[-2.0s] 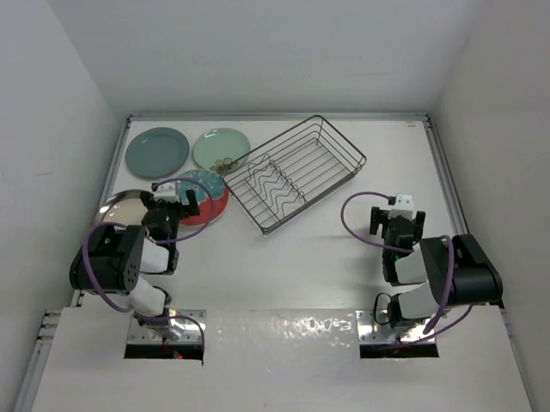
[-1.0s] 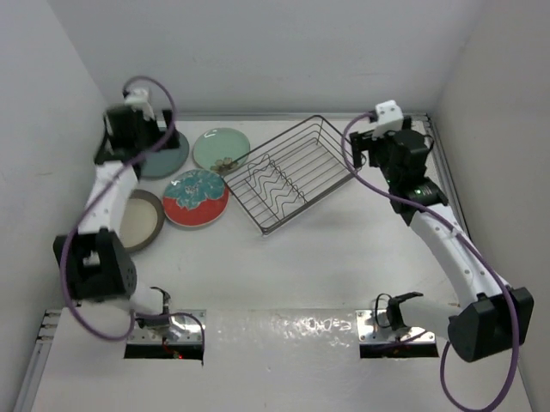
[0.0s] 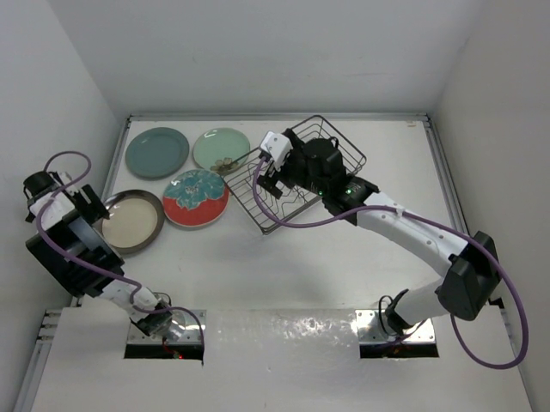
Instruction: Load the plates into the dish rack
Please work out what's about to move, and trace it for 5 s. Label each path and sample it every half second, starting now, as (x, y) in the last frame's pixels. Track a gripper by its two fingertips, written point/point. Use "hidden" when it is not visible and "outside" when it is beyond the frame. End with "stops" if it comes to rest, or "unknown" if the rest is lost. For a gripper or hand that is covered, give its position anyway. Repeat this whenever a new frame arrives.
cream plate with brown rim: (129, 221) (129, 221) (130, 220) (133, 216) (115, 211) (122, 196) (137, 139) (216, 112) (264, 121) (269, 134) (268, 139)
robot's left gripper: (84, 232)/(104, 219) (91, 240)/(106, 226) (102, 239)/(112, 228) (109, 231)/(110, 230) (85, 208)/(85, 208) (100, 188)/(100, 188) (104, 129)/(104, 129) (199, 87)/(199, 87) (253, 97)/(253, 97) (260, 106)/(261, 106) (260, 111)/(260, 111)
robot's right gripper: (260, 176)/(277, 147) (252, 181)/(268, 152) (243, 183)/(259, 150) (233, 182)/(248, 146) (235, 172)/(253, 139) (254, 165)/(276, 140) (284, 159)/(310, 146) (306, 167)/(333, 156) (321, 174)/(348, 162) (325, 174)/(353, 163) (326, 174)/(354, 163)

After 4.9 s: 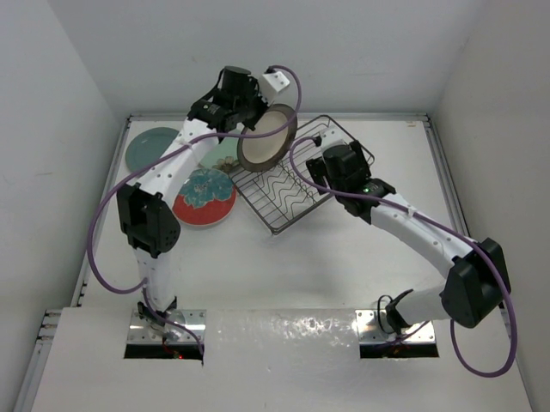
cream plate with brown rim: (267, 138) (270, 143) (271, 145) (272, 148) (274, 150) (274, 155) stops
robot's left gripper: (260, 112)/(260, 112) (262, 120)/(262, 121) (267, 122)/(267, 122) (267, 123)/(267, 124) (268, 128)/(268, 128) (268, 136)/(268, 136) (259, 120)/(277, 136) (168, 67)/(200, 72) (108, 158)/(128, 146) (123, 178)/(137, 165) (130, 170)/(138, 160)
robot's right gripper: (326, 174)/(354, 163) (327, 174)/(355, 163) (327, 173)/(356, 162) (327, 174)/(355, 162) (325, 173)/(354, 161) (326, 174)/(354, 162) (325, 173)/(354, 163) (313, 163)/(342, 149) (296, 167)/(321, 152) (282, 146)/(308, 135) (268, 132)/(293, 120)

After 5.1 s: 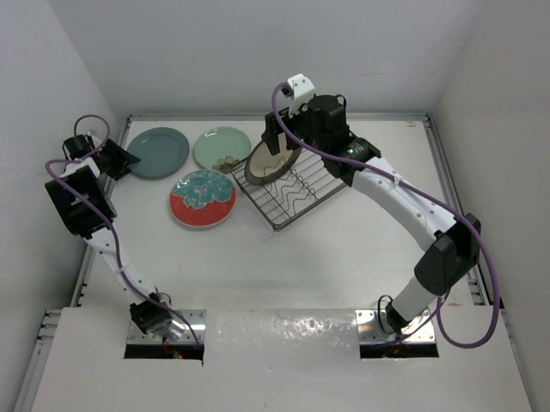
dark teal plate: (157, 153) (162, 150) (160, 149) (162, 143) (161, 138) (155, 138) (151, 137) (164, 134) (170, 139) (189, 153) (215, 165)
robot's left gripper: (133, 169)/(139, 161) (139, 163)/(139, 163) (133, 156)/(133, 155) (131, 144)/(132, 144) (142, 123)/(142, 123) (141, 120)/(141, 120) (139, 116)/(139, 116) (153, 109)/(153, 109) (158, 113)/(158, 113) (175, 131)/(175, 131) (203, 136)/(203, 136)
robot's right gripper: (265, 133)/(290, 120) (266, 133)/(292, 119) (273, 136)/(300, 121) (276, 134)/(303, 118) (278, 140)/(305, 122) (280, 141)/(308, 123) (281, 141)/(308, 123) (261, 142)/(280, 115) (239, 134)/(253, 106) (250, 141)/(268, 117) (265, 142)/(286, 120)

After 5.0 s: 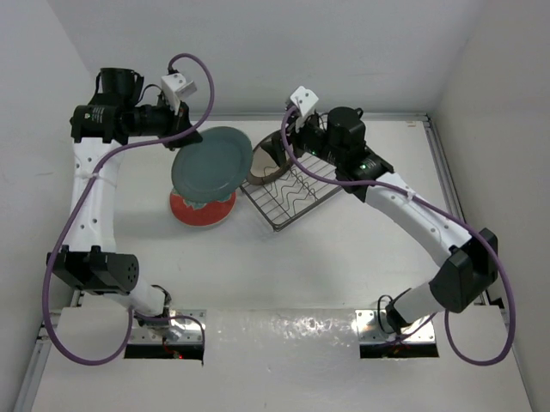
dark teal plate: (212, 165) (252, 161) (272, 156) (283, 154) (286, 148) (286, 147) (284, 155) (283, 162) stops
robot's left gripper: (201, 136)/(201, 136) (245, 132)/(245, 132) (272, 128)/(272, 128) (286, 127)/(286, 127) (289, 127)/(289, 127) (290, 123)/(290, 123) (289, 137)/(289, 137) (286, 142)/(286, 142) (281, 118)/(290, 130) (177, 65)/(207, 73) (153, 193)/(171, 186)
robot's right gripper: (263, 142)/(285, 119) (305, 136)/(335, 121) (356, 150)/(390, 144) (359, 155)/(393, 147) (358, 154)/(392, 145) (357, 155)/(391, 146) (357, 155)/(391, 145) (357, 154)/(392, 145) (354, 156)/(387, 145) (330, 155)/(360, 140) (315, 161)/(343, 144)

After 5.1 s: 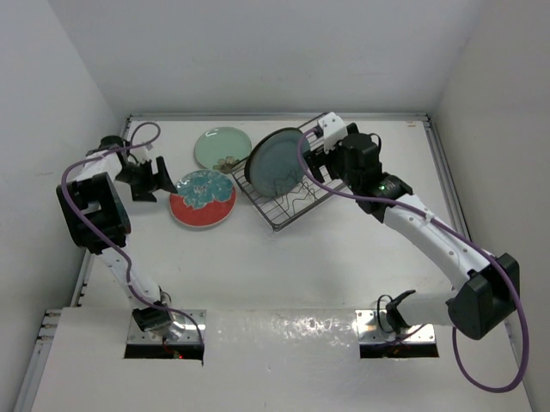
red plate with teal flower: (203, 197) (203, 197) (207, 198) (185, 181) (178, 149) (210, 111) (277, 107) (292, 144) (291, 156) (286, 167) (286, 173)
robot's left gripper: (157, 199)/(174, 192) (168, 205)/(179, 199) (180, 204)/(181, 204) (160, 175)/(160, 175) (161, 152)/(161, 152) (180, 82)/(180, 82) (260, 78)/(260, 78) (290, 122)/(290, 122) (290, 123)/(290, 123) (287, 141)/(287, 141) (284, 148)/(285, 149)
robot's right gripper: (314, 161)/(342, 144) (313, 161)/(341, 144) (314, 157)/(342, 141) (315, 153)/(343, 136) (314, 149)/(343, 132) (314, 149)/(343, 131) (330, 154)/(361, 139) (350, 155)/(386, 146) stops

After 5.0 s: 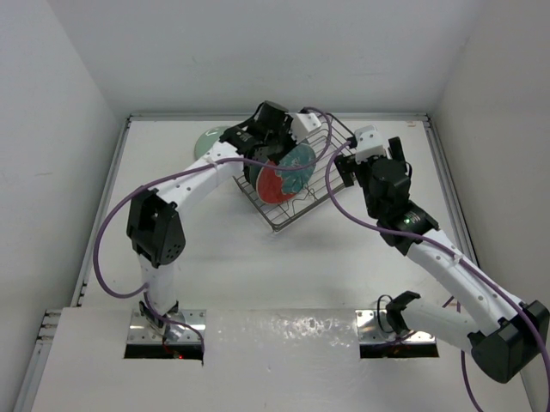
light green flower plate: (223, 149) (223, 149) (223, 149) (223, 149) (223, 149) (224, 149) (218, 140) (201, 108) (222, 106) (263, 114) (297, 147)
robot's left gripper: (284, 148)/(285, 149) (273, 78)/(295, 98) (166, 120)/(191, 117) (185, 162)/(199, 154) (195, 161)/(202, 157) (202, 155)/(202, 155) (195, 143)/(195, 143) (177, 101)/(177, 101) (195, 79)/(195, 79) (219, 71)/(219, 71) (288, 116)/(288, 116)
robot's right gripper: (352, 158)/(387, 147) (345, 158)/(378, 146) (331, 155)/(364, 141) (321, 151)/(352, 138) (310, 147)/(340, 133) (305, 144)/(335, 128) (306, 145)/(336, 129) (317, 146)/(346, 134) (328, 174)/(344, 160) (320, 154)/(332, 139) (357, 166)/(380, 154)

